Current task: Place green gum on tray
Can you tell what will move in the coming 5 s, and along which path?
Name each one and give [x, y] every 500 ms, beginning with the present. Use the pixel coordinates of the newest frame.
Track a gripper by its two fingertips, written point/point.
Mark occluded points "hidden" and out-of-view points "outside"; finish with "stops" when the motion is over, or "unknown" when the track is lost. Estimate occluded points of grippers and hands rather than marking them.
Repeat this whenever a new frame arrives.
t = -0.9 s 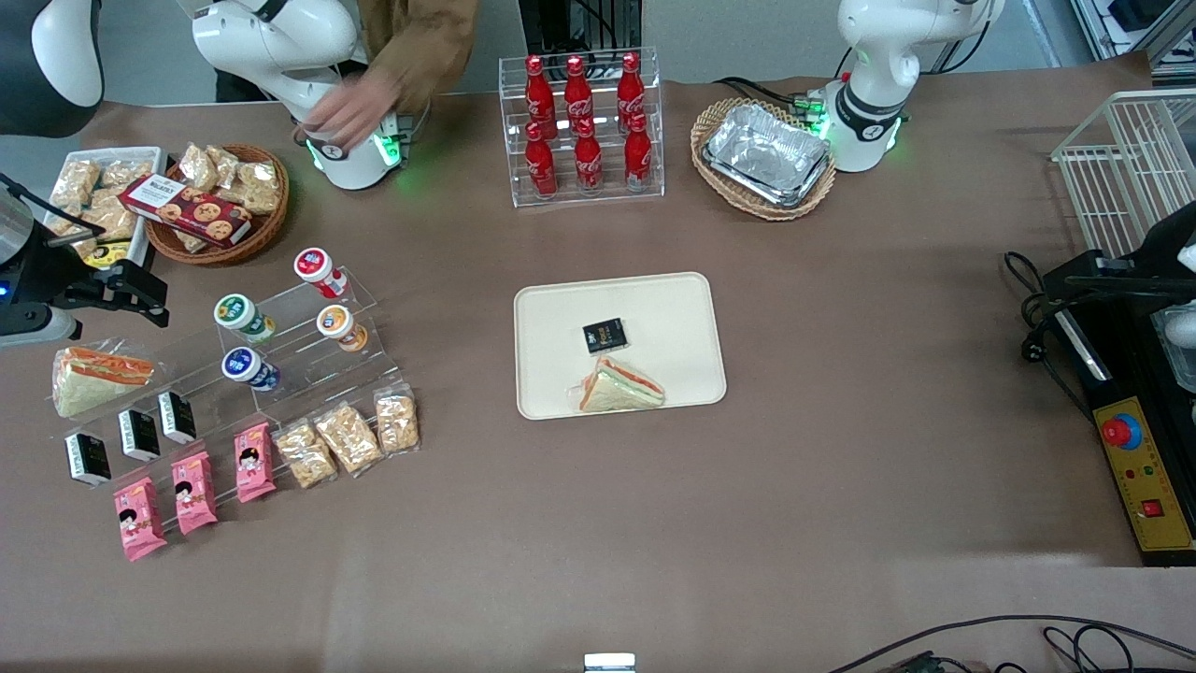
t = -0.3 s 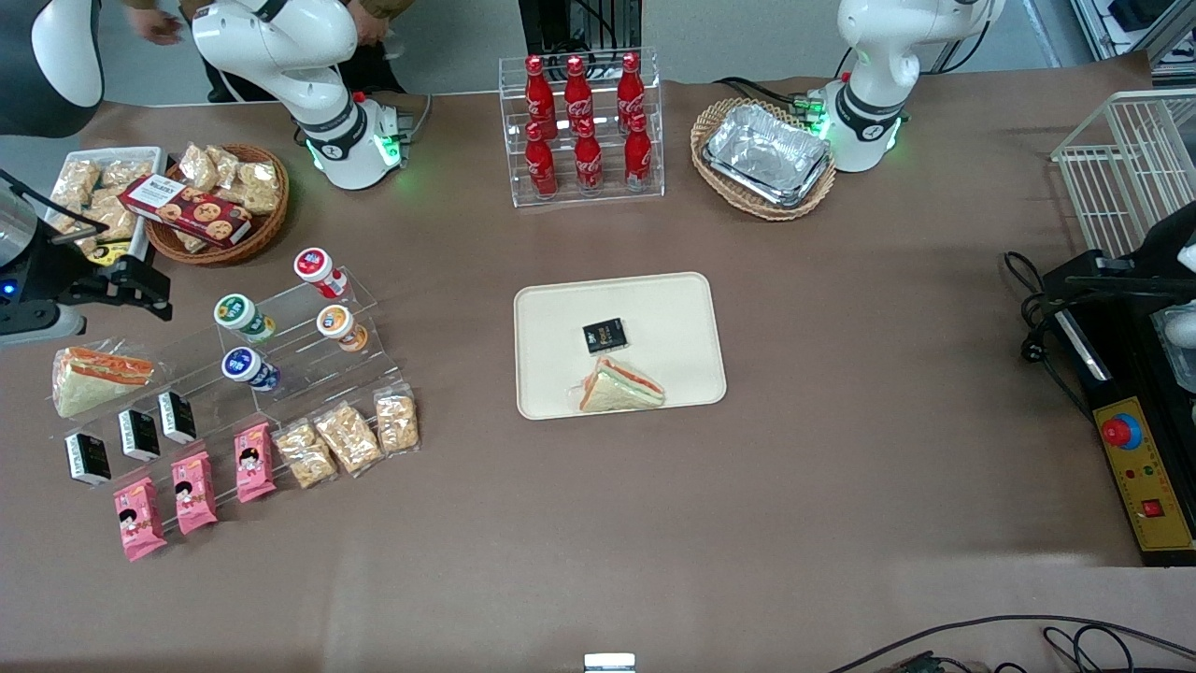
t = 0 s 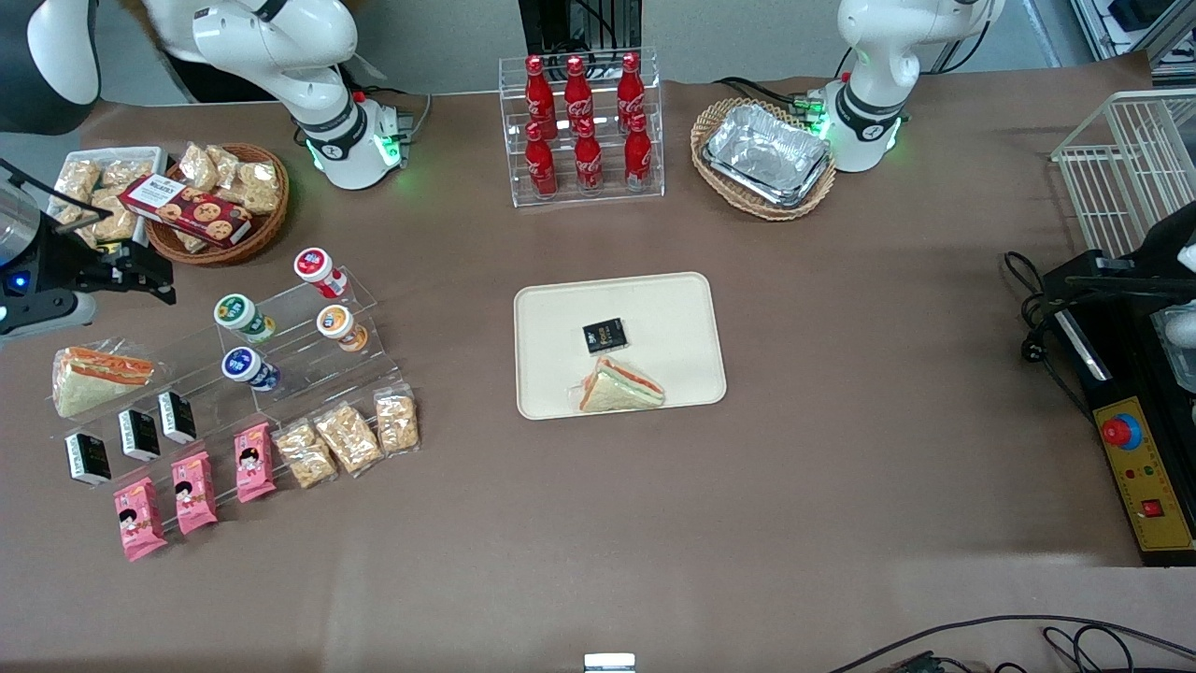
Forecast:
green-lidded gum bottle: [243, 316] [243, 316] [243, 316] [243, 316] [243, 316] [243, 316] [240, 319] [237, 321] [194, 303] [242, 280] [386, 269]
gripper: [95, 316]/[172, 297] [107, 291]/[176, 269] [155, 297]/[217, 276] [169, 317]/[227, 296] [194, 323]/[248, 304] [208, 321]/[260, 301] [221, 321]/[255, 308] [218, 323]/[250, 311] [170, 305]/[207, 292] [216, 274]/[256, 264] [368, 234]/[405, 235]

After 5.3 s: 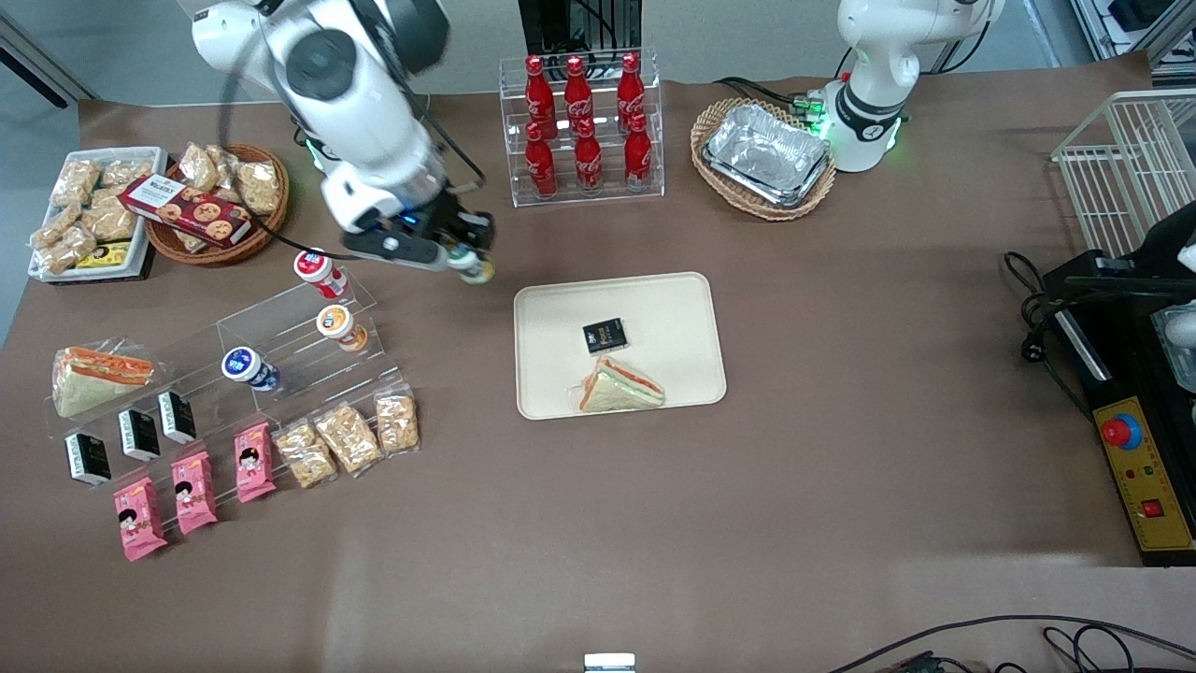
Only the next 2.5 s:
green-lidded gum bottle: [469, 264] [520, 293] [538, 306] stops
gripper: [446, 248]/[481, 254] [504, 281]/[533, 291] [524, 292]/[550, 303] [519, 290]/[557, 306] [516, 290]/[558, 308] [495, 284]/[543, 303]

